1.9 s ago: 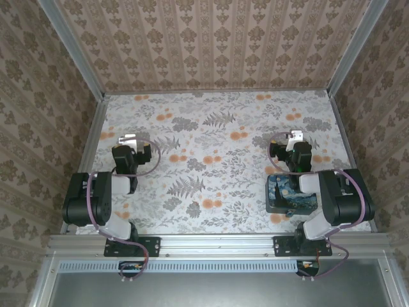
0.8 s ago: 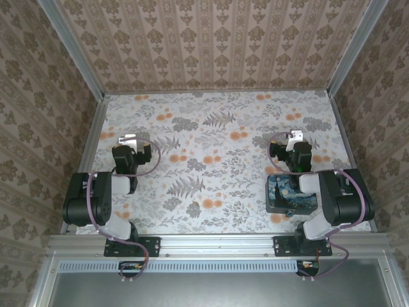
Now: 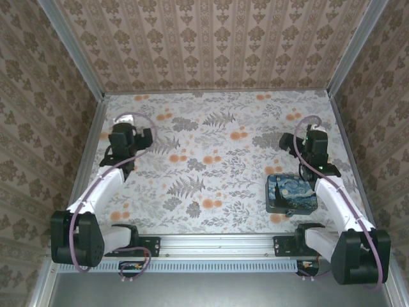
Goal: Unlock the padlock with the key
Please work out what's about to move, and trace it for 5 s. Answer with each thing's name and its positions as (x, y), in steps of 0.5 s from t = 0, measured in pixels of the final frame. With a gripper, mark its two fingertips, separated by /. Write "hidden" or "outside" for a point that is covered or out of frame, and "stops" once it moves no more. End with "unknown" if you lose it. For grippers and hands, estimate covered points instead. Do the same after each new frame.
Starry Night tin box: (291, 194) (291, 194) (291, 194) (276, 194) (261, 185) (244, 174) (228, 162) stops
small padlock: (289, 214) (289, 214) (289, 214) (275, 214) (260, 204) (244, 192) (229, 180) stops
robot's left gripper: (121, 134)/(145, 131) (181, 149)/(203, 152) (230, 166)/(250, 170) (246, 181)/(265, 183) (240, 181)/(259, 179) (214, 163)/(231, 157) (207, 158)/(224, 152) (208, 156)/(225, 150) (201, 152)/(218, 144) (185, 142)/(202, 134) (161, 160)/(178, 150)
robot's right gripper: (287, 137)/(308, 146) (301, 161)/(321, 176) (299, 173)/(315, 190) (286, 173)/(296, 187) (274, 169)/(283, 181) (245, 150)/(255, 161) (238, 140)/(247, 152) (239, 137)/(249, 151) (250, 133)/(263, 148) (259, 124)/(274, 134) (209, 174)/(223, 171)

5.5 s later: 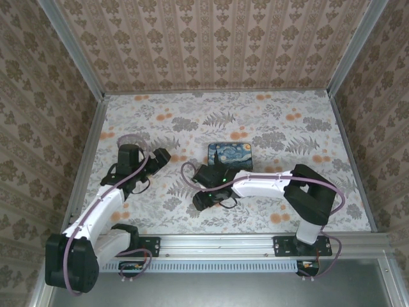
small metal key: (194, 207) hidden hidden hidden (202, 191) (199, 183) (200, 175) (200, 172) (200, 172) (202, 171) (202, 168)
robot's left gripper: (153, 168)/(167, 155) (152, 171)/(167, 158) (152, 171)/(167, 158) (152, 171)/(167, 158) (158, 169)/(173, 157) (179, 171)/(190, 161) (194, 166)/(199, 161) (201, 165)/(204, 162) (202, 163)/(202, 163) (200, 162)/(200, 162) (198, 160)/(198, 160)
robot's right gripper: (198, 204)/(208, 199) (194, 206)/(203, 200) (193, 205)/(201, 199) (195, 201)/(195, 200) (202, 192)/(203, 192) (200, 183)/(201, 184) (203, 173)/(204, 173) (202, 171)/(203, 171) (203, 170)/(203, 171) (205, 171)/(211, 174) (204, 165)/(210, 168)

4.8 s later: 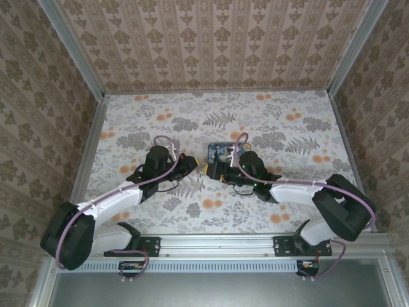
small metal key: (203, 171) (201, 164) (199, 161) (198, 161) (198, 161) (201, 161) (204, 161) stops
robot's left gripper: (199, 162)/(199, 162) (199, 155)/(199, 155) (196, 149)/(196, 149) (195, 148)/(195, 148) (195, 148)/(195, 148) (194, 148)/(195, 148) (182, 151)/(194, 141) (192, 153)/(199, 150) (200, 153)/(204, 150) (203, 152)/(206, 150) (204, 152)/(205, 152)
robot's right gripper: (204, 169)/(211, 172) (204, 155)/(208, 158) (202, 153)/(205, 157) (198, 155)/(200, 158) (197, 156)/(198, 157) (197, 156)/(197, 156) (205, 156)/(205, 157) stops

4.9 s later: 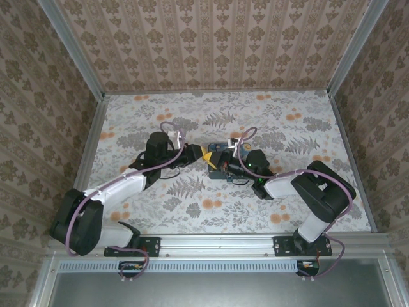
small metal key: (205, 159) (204, 157) (203, 154) (202, 152) (201, 151) (200, 151) (199, 151) (199, 152) (200, 151) (200, 147) (225, 173)
robot's left gripper: (204, 152)/(205, 151) (205, 152)/(205, 152) (202, 149)/(202, 149) (200, 143)/(200, 143) (198, 142)/(198, 142) (198, 142)/(198, 142) (197, 142)/(197, 142) (197, 143)/(197, 143) (198, 143)/(198, 143) (193, 147)/(200, 139) (203, 171)/(220, 170)
robot's right gripper: (205, 156)/(205, 156) (206, 155)/(206, 157) (216, 148)/(216, 153) (207, 144)/(208, 148) (201, 148)/(202, 151) (199, 147)/(200, 150) (199, 149)/(200, 150) (200, 149)/(200, 149) (201, 150)/(202, 150) (213, 151)/(213, 151) (240, 149)/(241, 149)

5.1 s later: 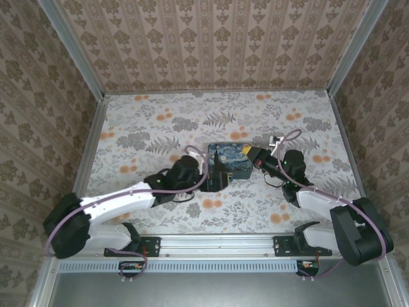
small metal key: (231, 180) (241, 185) hidden hidden hidden hidden hidden hidden hidden hidden hidden
robot's left gripper: (208, 177)/(226, 179) (220, 183)/(238, 186) (224, 177)/(241, 181) (228, 174)/(244, 179) (230, 173)/(245, 178) (232, 171)/(245, 173) (232, 173)/(242, 173) (232, 172)/(239, 172) stops

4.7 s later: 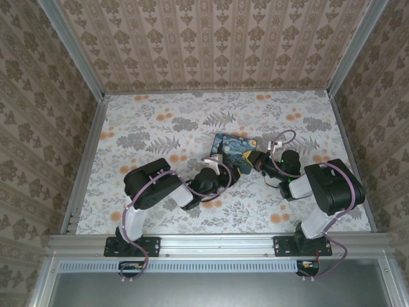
robot's left gripper: (233, 171)/(239, 170) (233, 171)/(240, 170) (232, 171)/(239, 170) (233, 171)/(239, 170) (233, 171)/(237, 170) (233, 170)/(235, 170) (230, 169)/(231, 169) (223, 169)/(223, 169) (222, 172)/(223, 172) (224, 173)/(224, 173) (225, 174)/(225, 174)
robot's right gripper: (245, 154)/(245, 154) (245, 153)/(245, 154) (245, 153)/(245, 153) (245, 153)/(245, 153) (245, 153)/(245, 153) (244, 153)/(245, 153) (247, 156)/(247, 156) (243, 178)/(243, 178) (237, 185)/(237, 185) (235, 185)/(235, 185) (235, 180)/(235, 180)

